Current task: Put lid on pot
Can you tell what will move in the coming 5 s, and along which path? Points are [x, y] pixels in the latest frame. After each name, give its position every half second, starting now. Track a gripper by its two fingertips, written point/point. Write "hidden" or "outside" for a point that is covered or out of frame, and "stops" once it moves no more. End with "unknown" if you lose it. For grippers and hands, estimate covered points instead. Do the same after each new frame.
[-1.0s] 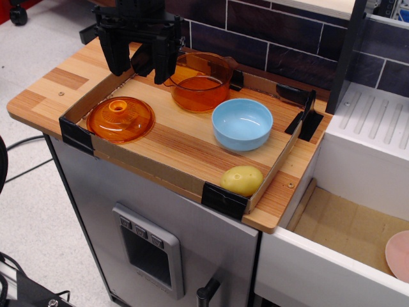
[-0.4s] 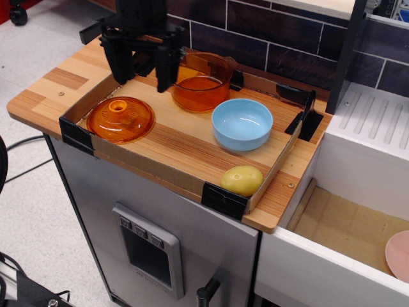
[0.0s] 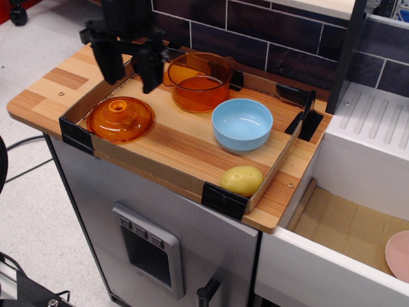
orange transparent lid: [120, 120] [120, 120] [120, 120] [121, 120] [124, 120] [132, 100] [151, 81] [176, 74] [195, 68] [197, 65] [198, 65]
black robot gripper: [113, 83]/[150, 92] [98, 91]/[131, 101] [93, 100]/[124, 110] [98, 110]/[126, 120] [108, 114]/[124, 120] [116, 93]/[133, 98] [135, 74]/[153, 78] [160, 67]/[180, 70] [181, 61]/[201, 64] [179, 57]/[206, 60] [174, 52]/[212, 55]

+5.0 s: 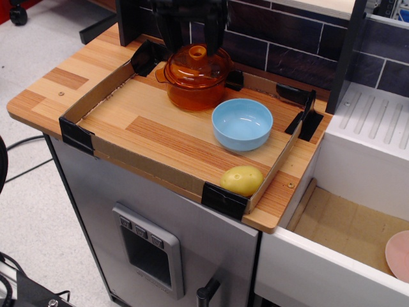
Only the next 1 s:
black robot gripper: [174, 52]/[212, 55] [151, 32]/[191, 33] [129, 28]/[169, 28]

